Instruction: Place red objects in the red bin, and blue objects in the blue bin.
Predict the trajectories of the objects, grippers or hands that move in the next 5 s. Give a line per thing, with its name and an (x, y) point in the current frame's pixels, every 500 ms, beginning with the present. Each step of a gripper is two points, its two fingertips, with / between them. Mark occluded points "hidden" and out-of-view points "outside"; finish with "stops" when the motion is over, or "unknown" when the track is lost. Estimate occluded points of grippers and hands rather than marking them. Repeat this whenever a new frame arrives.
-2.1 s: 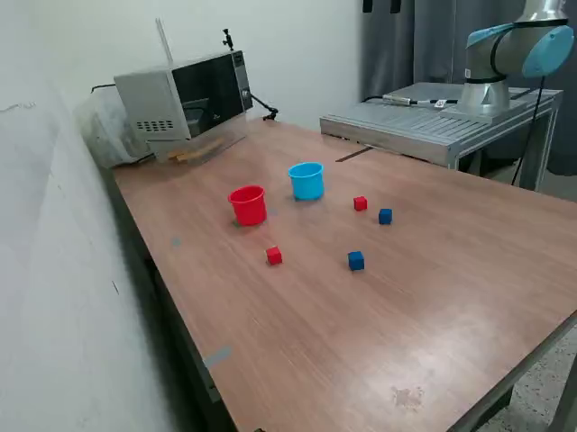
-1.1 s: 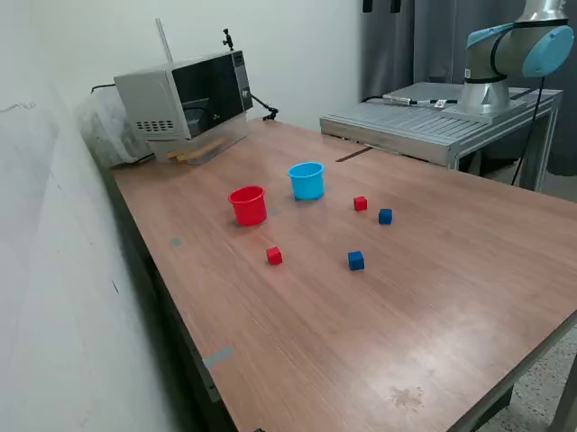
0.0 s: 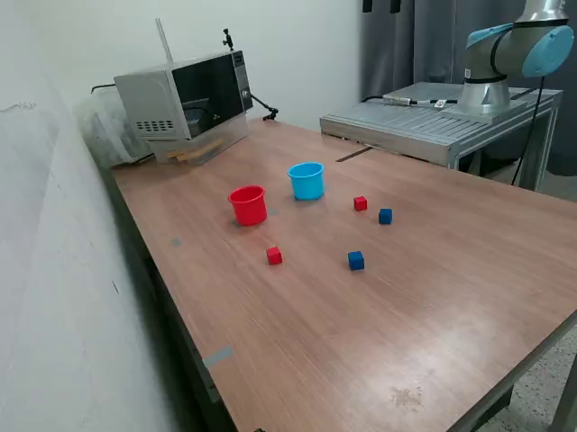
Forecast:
gripper: (367, 13)/(393, 14) (367, 13)/(393, 14) (367, 14)/(393, 14) (367, 14)/(393, 14) (367, 13)/(393, 14) (367, 13)/(393, 14) (373, 10)/(402, 9) (416, 4)/outside (418, 51)/(463, 49) (376, 116)/(415, 119) (362, 146)/(402, 146)

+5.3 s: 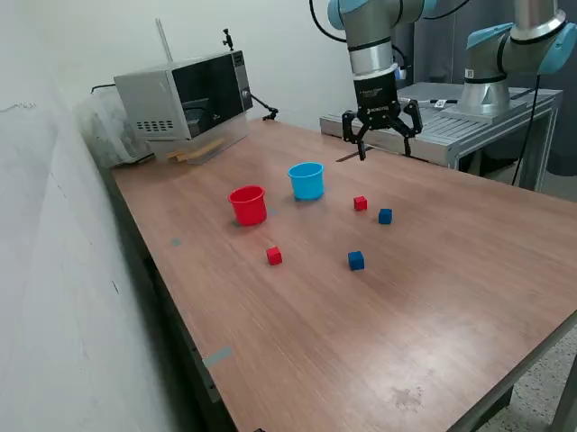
blue cube: (385, 216) (385, 216) (385, 216) (385, 216) (385, 216) (385, 216) (385, 216) (385, 216) (385, 216) (381, 215) (371, 193)
gripper: (366, 159)/(408, 155) (375, 183)/(416, 177) (380, 199)/(420, 192) (374, 208)/(413, 202) (359, 209)/(396, 204) (355, 211)/(391, 207) (359, 213)/(395, 209) (364, 215)/(401, 211) (378, 218)/(392, 217) (382, 219)/(382, 219) (374, 198)/(374, 198)

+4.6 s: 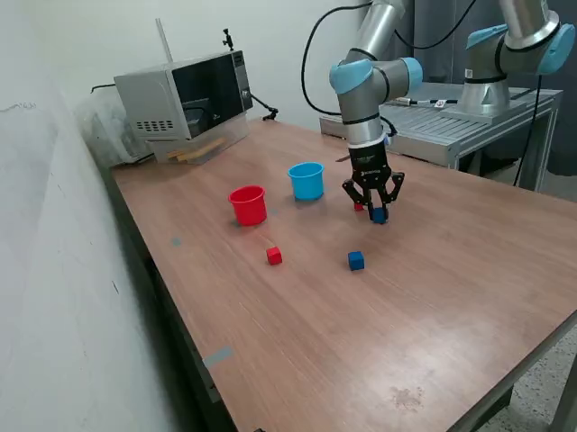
blue cube: (380, 215) (369, 188) (342, 173) (315, 159) hidden hidden hidden hidden hidden hidden hidden
gripper: (381, 218)/(381, 218) (369, 191)/(369, 191) (330, 168)/(330, 168) (307, 158)/(307, 158) (297, 155)/(297, 155) (290, 146)/(301, 154) (302, 152)/(319, 161) (347, 165)/(385, 171) (390, 170)/(437, 167) (400, 183)/(451, 176) (390, 223)/(443, 215)

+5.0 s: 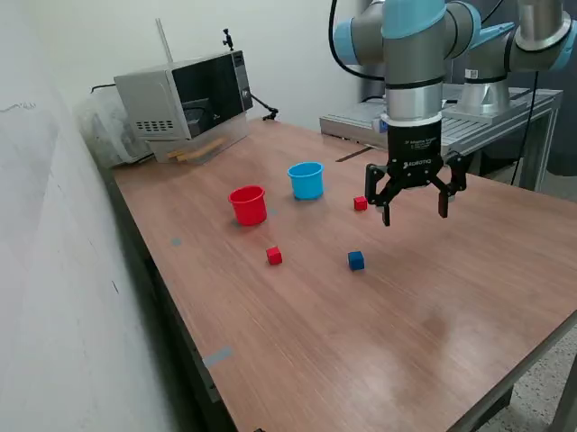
blue cube: (356, 260) (356, 260) (356, 260) (356, 260) (356, 260) (356, 260) (356, 260) (358, 260) (358, 258) (349, 233) (331, 179)
gripper: (390, 223)/(443, 215) (371, 248)/(422, 240) (341, 247)/(388, 239) (339, 248)/(385, 241) (342, 253)/(388, 245) (344, 257)/(390, 250) (336, 256)/(382, 249) (351, 258)/(368, 256) (361, 260)/(361, 260) (350, 237)/(350, 237) (326, 165)/(326, 165)

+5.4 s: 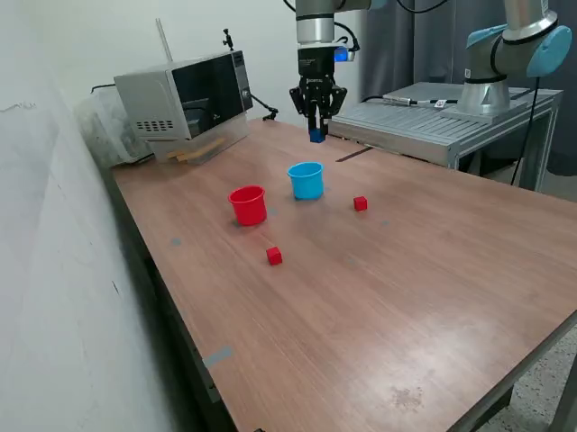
gripper: (319, 134)/(319, 134) (319, 133)/(319, 133) (312, 146)/(312, 146) (308, 155)/(308, 155) (298, 148)/(315, 155) (317, 140)/(333, 148) (350, 144)/(366, 154) (363, 151)/(380, 161) (364, 169)/(381, 181) (356, 185)/(372, 198) (353, 193)/(368, 207)

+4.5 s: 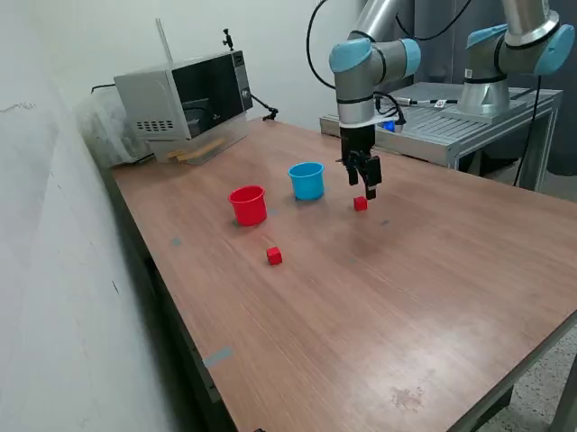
red cube: (361, 203) (361, 203) (361, 203) (361, 204) (357, 201) (346, 193) (323, 179) (291, 164) (263, 164) (245, 175) hidden
gripper: (356, 185)/(372, 198) (353, 193)/(368, 207) (353, 196)/(367, 210) (360, 208)/(360, 208) (355, 206)/(355, 206) (345, 196)/(345, 196) (320, 182)/(320, 182) (283, 161)/(283, 161) (258, 164)/(258, 164) (240, 178)/(240, 178) (234, 173)/(235, 181)

